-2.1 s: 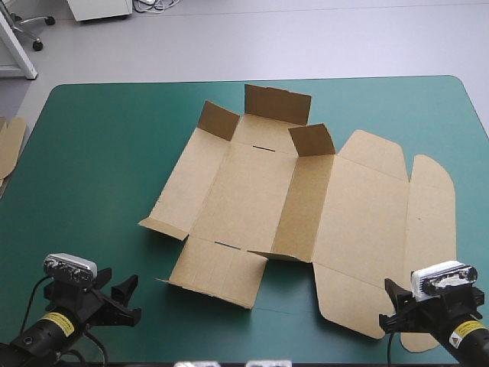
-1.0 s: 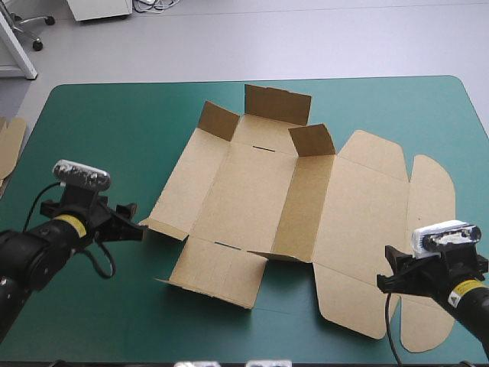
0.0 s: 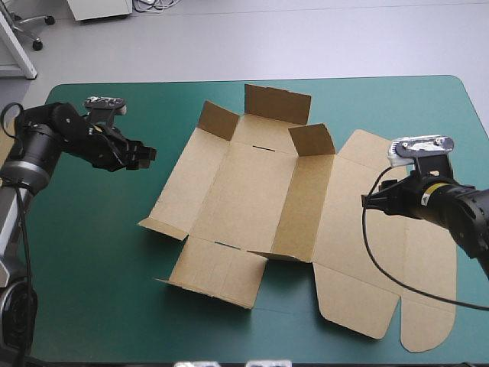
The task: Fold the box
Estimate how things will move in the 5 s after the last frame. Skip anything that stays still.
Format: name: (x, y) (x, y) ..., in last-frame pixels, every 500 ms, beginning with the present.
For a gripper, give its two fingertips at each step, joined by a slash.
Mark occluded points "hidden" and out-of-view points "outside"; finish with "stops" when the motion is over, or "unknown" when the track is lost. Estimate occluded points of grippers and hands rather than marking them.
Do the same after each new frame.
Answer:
brown cardboard box: (306, 214) (306, 214) (306, 214) (306, 214) (308, 215) (311, 216) (304, 217) (280, 222) (244, 229) (224, 235) (237, 242)
left gripper: (154, 151)/(147, 165) (149, 177)/(136, 181) (165, 181)/(145, 188) (180, 182)/(163, 191) (197, 184)/(186, 189) (203, 184)/(197, 186) (202, 174)/(198, 175) (195, 158)/(192, 159) (190, 152)/(188, 150) (191, 152)/(189, 139) (205, 164)/(200, 124)
right gripper: (384, 183)/(397, 181) (414, 148)/(421, 145) (413, 149)/(419, 145) (413, 149)/(419, 146) (413, 149)/(419, 146) (413, 149)/(419, 146) (412, 149)/(419, 146) (411, 150)/(418, 147) (408, 149)/(415, 146) (410, 148)/(417, 145) (421, 143)/(427, 141)

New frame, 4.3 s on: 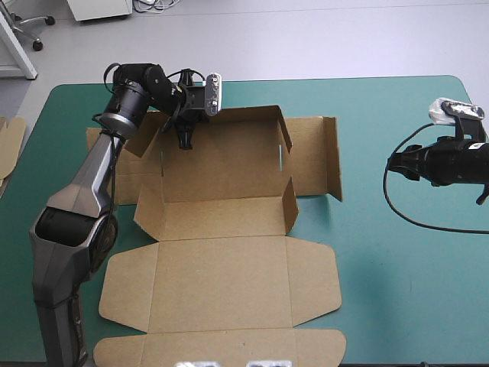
brown cardboard box: (220, 233) (233, 240) (245, 246) (251, 249) (257, 240) (264, 223) (269, 228) (270, 228) (267, 229) (264, 230) (262, 231)
left gripper: (186, 148)/(186, 144) (201, 160)/(196, 129) (215, 172)/(206, 113) (222, 180)/(214, 113) (231, 169)/(223, 106) (239, 153)/(229, 93) (249, 161)/(240, 104) (248, 163)/(237, 107) stops
right gripper: (407, 149)/(413, 146) (417, 145)/(424, 142) (428, 140)/(434, 138) (439, 119)/(445, 116) (439, 96)/(444, 93) (428, 82)/(432, 78) (409, 87)/(413, 83) (376, 99)/(378, 94) (369, 120)/(370, 115) (362, 142)/(362, 137) (354, 161)/(354, 157)

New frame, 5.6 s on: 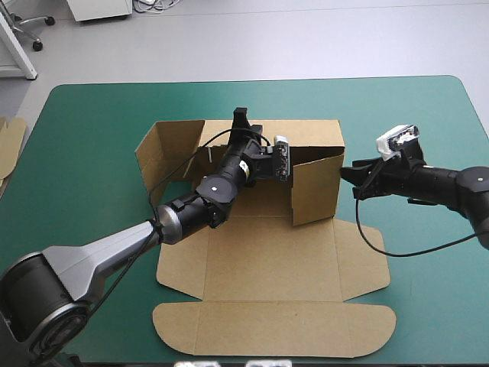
brown cardboard box: (261, 232) (261, 231) (261, 230) (263, 229) (266, 230) (270, 231) (273, 232) (275, 234) (277, 236) (281, 237) (291, 235)
left gripper: (249, 164)/(241, 109) (249, 164)/(241, 108) (249, 163)/(240, 107) (252, 161)/(239, 106) (259, 163)/(248, 107) (266, 164)/(256, 108) (257, 149)/(243, 101) (218, 103)/(190, 75) (179, 58)/(137, 50) (136, 44)/(92, 48) (86, 95)/(63, 94)
right gripper: (341, 175)/(341, 170) (333, 178)/(333, 173) (328, 174)/(328, 169) (317, 165)/(318, 161) (322, 159)/(323, 155) (327, 154)/(328, 149) (329, 151)/(332, 146) (327, 154)/(331, 150) (325, 157)/(331, 154) (326, 155)/(334, 153) (335, 145)/(344, 144)

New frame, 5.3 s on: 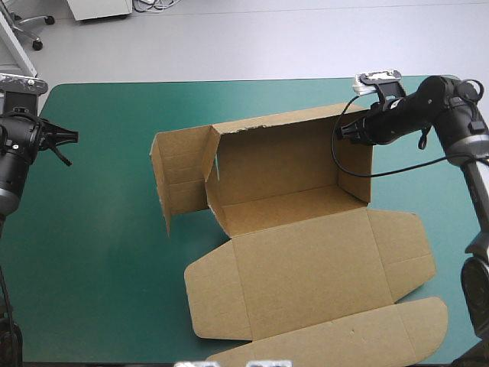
brown cardboard box: (298, 233) (298, 234) (299, 234) (298, 231) (296, 225) (296, 225) (296, 225) (296, 225) (301, 223) (310, 202) (309, 173)
left gripper: (53, 128)/(44, 124) (66, 148)/(58, 145) (77, 165)/(70, 164) (79, 165)/(72, 164) (82, 166)/(75, 164) (82, 166)/(75, 164) (83, 166)/(76, 164) (83, 166)/(76, 164) (87, 164)/(81, 162) (107, 156)/(102, 157) (147, 145)/(145, 150)
right gripper: (341, 138)/(350, 138) (344, 142)/(353, 141) (345, 144)/(354, 142) (336, 136)/(352, 137) (345, 147)/(364, 148) (343, 148)/(361, 144) (337, 154)/(357, 151) (332, 159)/(352, 157) (340, 153)/(349, 152) (362, 131)/(368, 130) (378, 105)/(385, 104)

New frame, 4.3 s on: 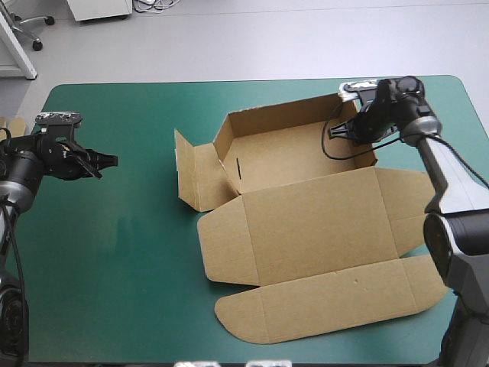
brown cardboard box: (311, 216) (308, 173) (310, 175) (313, 175) (316, 173) (316, 172) (315, 171) (309, 174) (299, 179) (285, 184) (280, 184)
left gripper: (95, 159)/(89, 158) (133, 151)/(130, 155) (176, 132)/(175, 137) (204, 115)/(204, 120) (221, 99)/(221, 104) (231, 90)/(231, 95) (238, 87)/(238, 93) (240, 89)/(240, 95) (237, 94)/(236, 100) (226, 99)/(225, 105) (214, 91)/(216, 100)
right gripper: (354, 144)/(361, 142) (378, 106)/(384, 105) (377, 106)/(383, 106) (375, 107)/(382, 107) (373, 108)/(380, 107) (371, 107)/(378, 106) (370, 106)/(377, 105) (363, 108)/(370, 107) (353, 112)/(360, 111) (339, 118)/(346, 117) (335, 119)/(342, 118)

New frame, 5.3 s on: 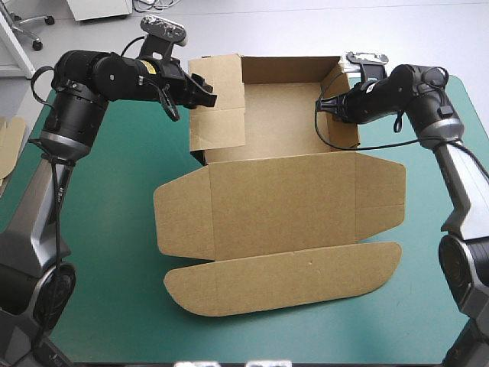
brown cardboard box: (280, 184) (275, 183) (270, 179) (251, 166) (250, 164) (259, 167) (264, 172) (270, 182) (271, 186) (265, 190) (258, 190)
left gripper: (203, 79)/(211, 91) (105, 52)/(117, 62) (58, 97)/(66, 108) (98, 129)/(99, 135) (146, 109)/(147, 114) (170, 75)/(172, 82) (188, 85)/(189, 91) (201, 105)/(201, 111) (202, 112)/(202, 118) (197, 118)/(196, 124) (200, 125)/(198, 131)
right gripper: (335, 119)/(342, 118) (335, 119)/(342, 118) (334, 111)/(340, 111) (320, 105)/(327, 105) (315, 107)/(322, 107) (317, 106)/(324, 106) (319, 108)/(326, 108) (321, 114)/(328, 114) (321, 117)/(328, 117) (316, 121)/(323, 120) (312, 122)/(319, 121)

